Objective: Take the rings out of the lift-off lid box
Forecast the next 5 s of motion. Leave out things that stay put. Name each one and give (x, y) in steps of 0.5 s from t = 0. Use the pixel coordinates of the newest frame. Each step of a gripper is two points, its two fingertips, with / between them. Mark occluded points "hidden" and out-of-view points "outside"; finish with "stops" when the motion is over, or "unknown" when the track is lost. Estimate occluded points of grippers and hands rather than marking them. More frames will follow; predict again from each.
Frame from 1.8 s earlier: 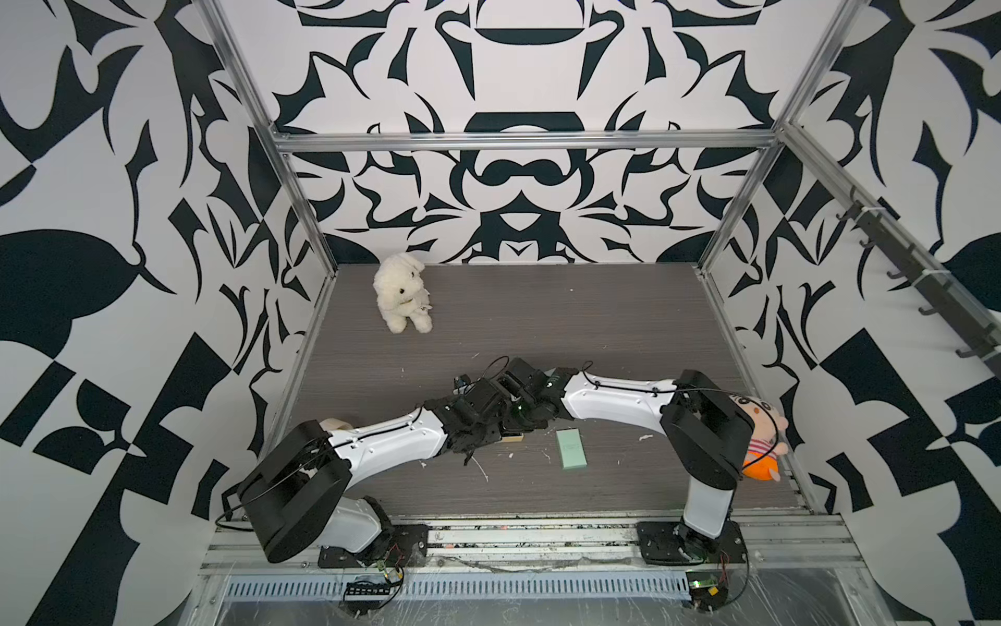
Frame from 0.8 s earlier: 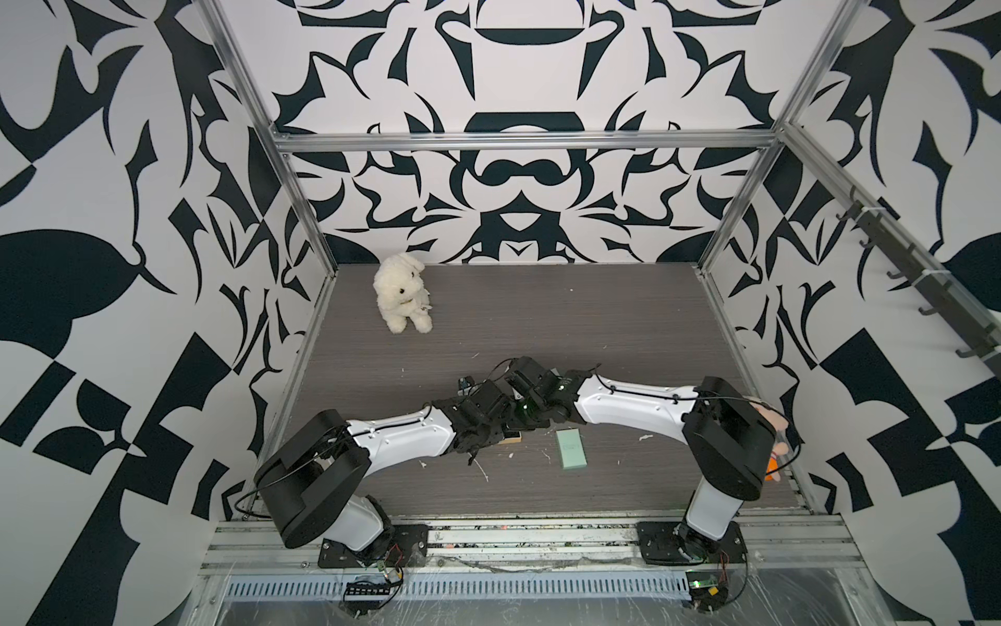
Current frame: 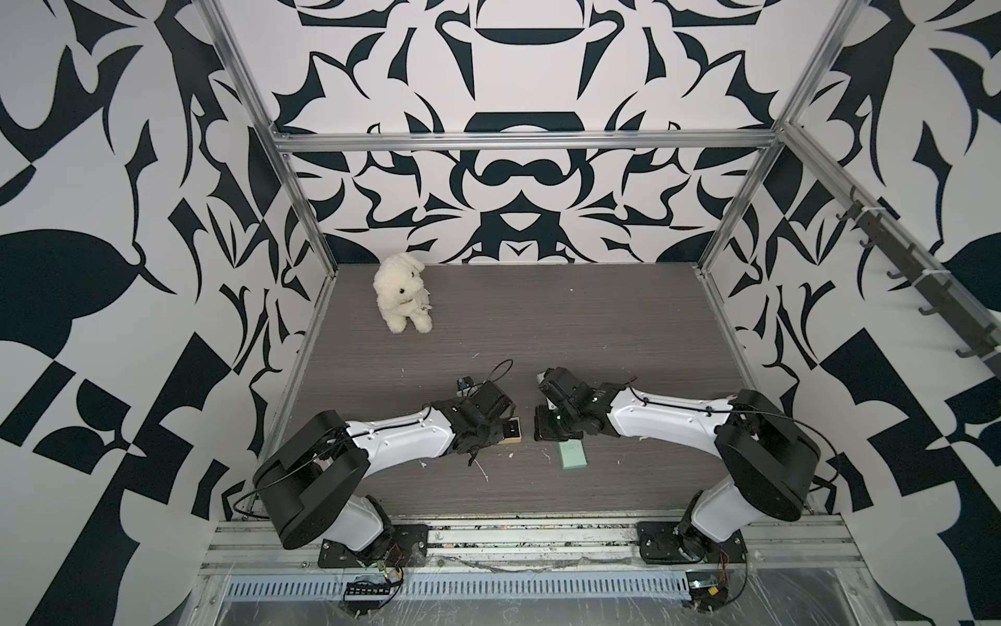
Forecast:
robot's right gripper: (534, 429)/(536, 429) (532, 428)/(533, 428) (538, 430)/(543, 430) (539, 425)/(548, 425) (514, 424)/(522, 423) (507, 422)/(514, 421) (503, 426)/(510, 426) (507, 426)/(510, 425) (503, 418)/(506, 418) (521, 415)/(523, 415) (535, 420)/(537, 420)

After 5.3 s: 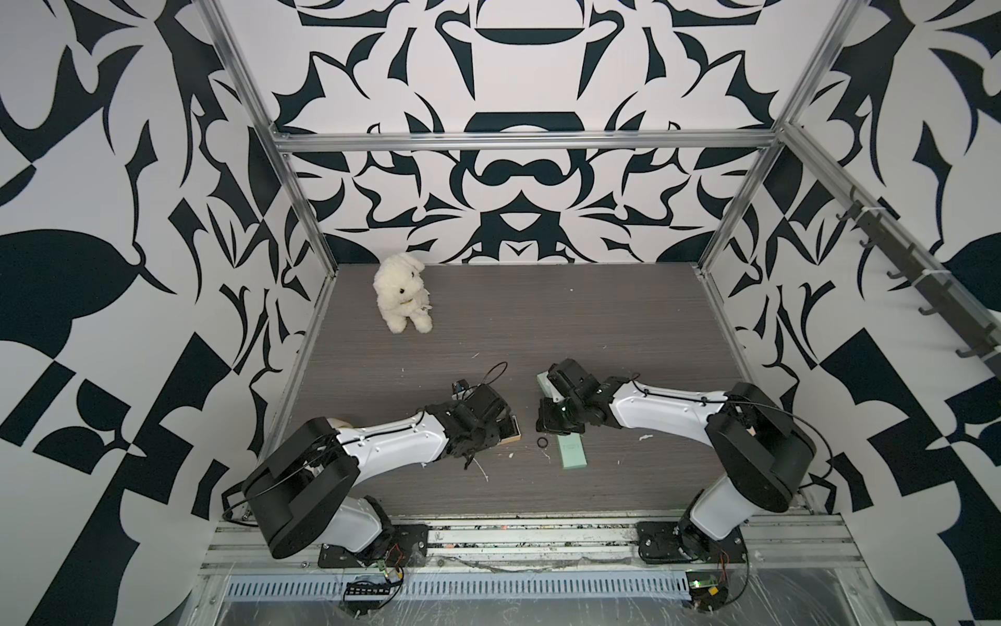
robot's left gripper: (480, 437)/(491, 433) (470, 438)/(491, 431) (464, 429)/(494, 420) (454, 422)/(487, 412) (444, 429)/(477, 417) (441, 433)/(474, 421) (440, 440)/(475, 427) (448, 444)/(486, 428) (480, 468)/(519, 452) (497, 456)/(533, 437) (493, 442)/(527, 422)
robot's right gripper: (536, 423)/(538, 423) (537, 422)/(540, 422) (543, 425)/(549, 425) (535, 415)/(551, 415) (510, 421)/(528, 418) (510, 424)/(528, 420) (508, 421)/(526, 418) (516, 399)/(547, 393) (570, 405)/(611, 402) (597, 408)/(639, 408) (597, 414)/(638, 414)

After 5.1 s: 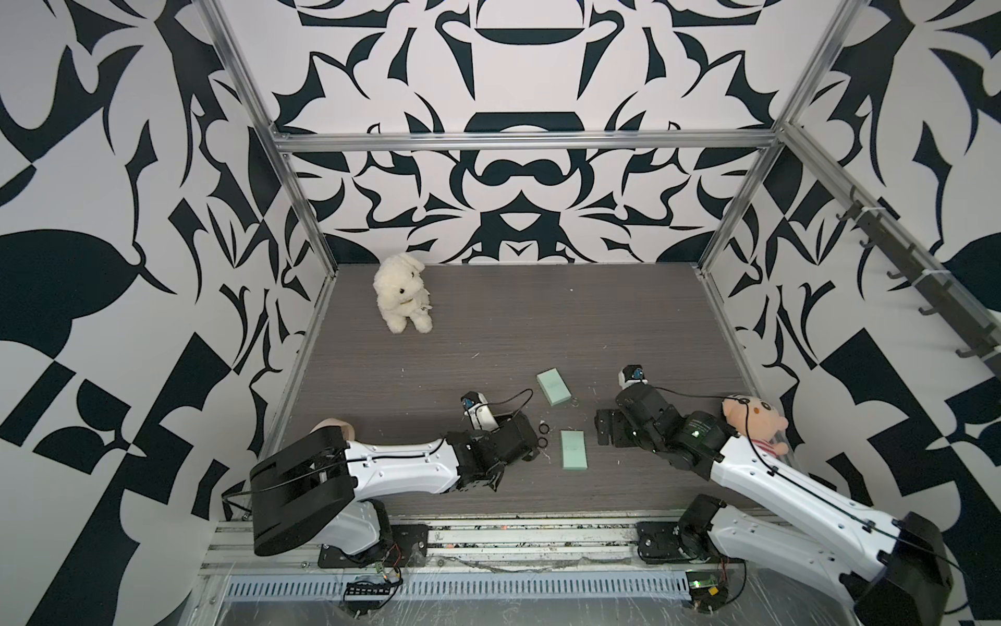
mint green box lid: (574, 449) (574, 449) (574, 449) (574, 449) (574, 449) (578, 449) (576, 444) (552, 424) (518, 414) (508, 410) (508, 410)
robot's left gripper: (492, 439)/(526, 418) (486, 415)/(517, 393) (473, 376)/(507, 357) (411, 363)/(458, 357) (381, 376)/(430, 376) (371, 374)/(421, 372) stops
robot's right gripper: (595, 418)/(636, 418) (585, 436)/(618, 437) (568, 445)/(600, 443) (560, 443)/(592, 441) (559, 445)/(588, 443) (563, 448)/(586, 446) (565, 444)/(583, 442) (533, 416)/(550, 412) (502, 412)/(517, 403) stops

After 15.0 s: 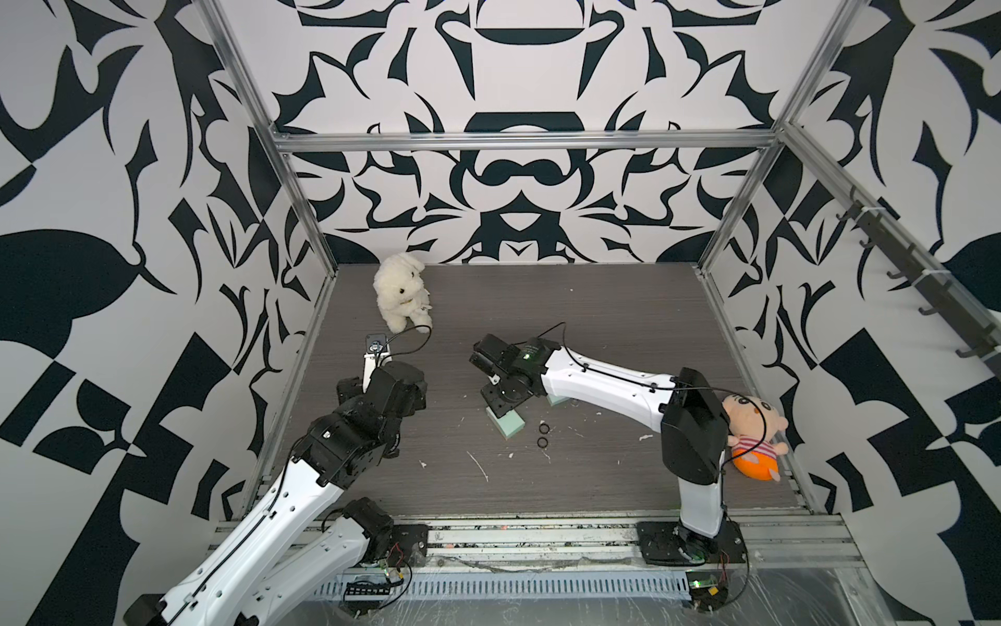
robot's right gripper: (489, 402)/(508, 389) (491, 400)/(510, 389) (490, 403)/(507, 393) (491, 405)/(503, 398) (493, 408)/(503, 402) (493, 407)/(503, 402) (494, 410)/(504, 404) (494, 410)/(504, 405) (495, 408)/(505, 403) (493, 401)/(514, 391) (505, 362)/(543, 347)

